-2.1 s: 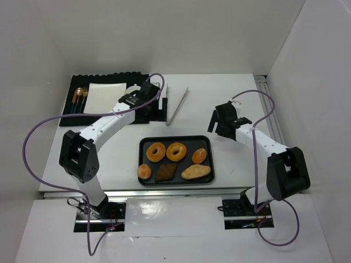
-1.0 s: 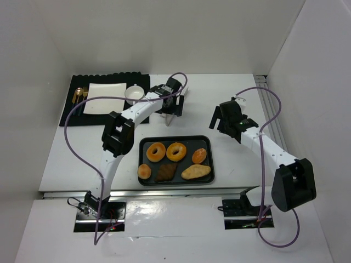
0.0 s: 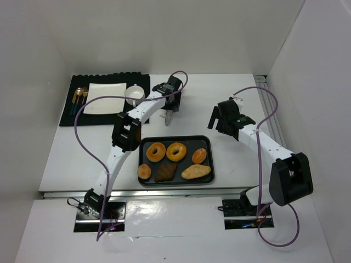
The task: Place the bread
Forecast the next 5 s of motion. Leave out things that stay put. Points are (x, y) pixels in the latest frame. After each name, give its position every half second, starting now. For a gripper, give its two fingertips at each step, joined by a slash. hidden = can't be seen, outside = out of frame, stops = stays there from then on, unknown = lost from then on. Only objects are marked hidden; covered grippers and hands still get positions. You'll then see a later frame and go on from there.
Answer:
metal tongs: (172, 106) (168, 91) (169, 119) (175, 134) (182, 148) (187, 159) (170, 142) (115, 99) (112, 92) (112, 88) (135, 116)
oval glazed bread roll: (199, 156) (199, 156) (199, 156) (199, 156) (199, 156) (199, 155) (180, 137) (118, 92) (112, 89) (112, 89) hidden
robot's left gripper: (166, 109)/(175, 111) (168, 93)/(171, 93) (165, 123)/(169, 124) (167, 144)/(175, 150) (172, 150)/(183, 157) (178, 158)/(188, 164) (174, 144)/(180, 147) (105, 103)/(110, 101) (110, 98)/(117, 95) (110, 93)/(120, 89) (135, 131)/(146, 132)
robot's right gripper: (212, 125)/(230, 131) (213, 125)/(230, 130) (215, 122)/(233, 127) (217, 122)/(235, 127) (220, 120)/(239, 126) (220, 120)/(239, 126) (220, 120)/(239, 126) (218, 120)/(236, 126) stops

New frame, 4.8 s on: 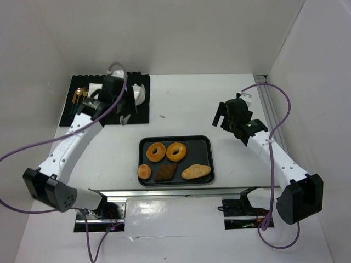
metal tongs: (132, 104) (144, 140) (148, 155) (151, 157) (153, 158) (152, 154) (137, 123) (101, 96) (100, 92) (108, 89) (147, 96)
golden bagel: (156, 152) (156, 152) (156, 152) (156, 152) (157, 152) (154, 148) (138, 118) (99, 96) stops
robot's left gripper: (124, 109)/(135, 108) (139, 147)/(149, 148) (141, 161)/(150, 163) (143, 160)/(152, 163) (147, 160)/(156, 163) (148, 159)/(153, 161) (131, 127)/(135, 127) (96, 94)/(100, 93) (97, 97)/(103, 94) (102, 88)/(109, 85) (156, 92)/(163, 92)

